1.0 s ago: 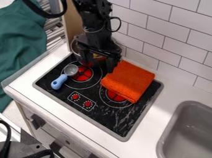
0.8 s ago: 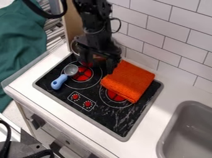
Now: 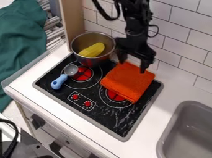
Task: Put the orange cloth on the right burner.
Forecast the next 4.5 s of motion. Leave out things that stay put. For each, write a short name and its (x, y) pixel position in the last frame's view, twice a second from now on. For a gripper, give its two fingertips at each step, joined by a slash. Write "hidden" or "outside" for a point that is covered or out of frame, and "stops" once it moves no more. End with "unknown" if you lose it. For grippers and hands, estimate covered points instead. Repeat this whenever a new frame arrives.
orange cloth: (128, 81) (128, 81) (130, 78) (131, 77) (126, 87) (121, 96) (114, 102) (109, 107) stops
black robot gripper: (122, 63)/(142, 73) (116, 74)/(135, 83) (118, 75)/(136, 82) (118, 75)/(137, 83) (113, 83)/(132, 93) (108, 91)/(126, 104) (100, 96)/(119, 109) (95, 96)/(115, 109) (104, 79)/(123, 92) (106, 79)/(130, 91)

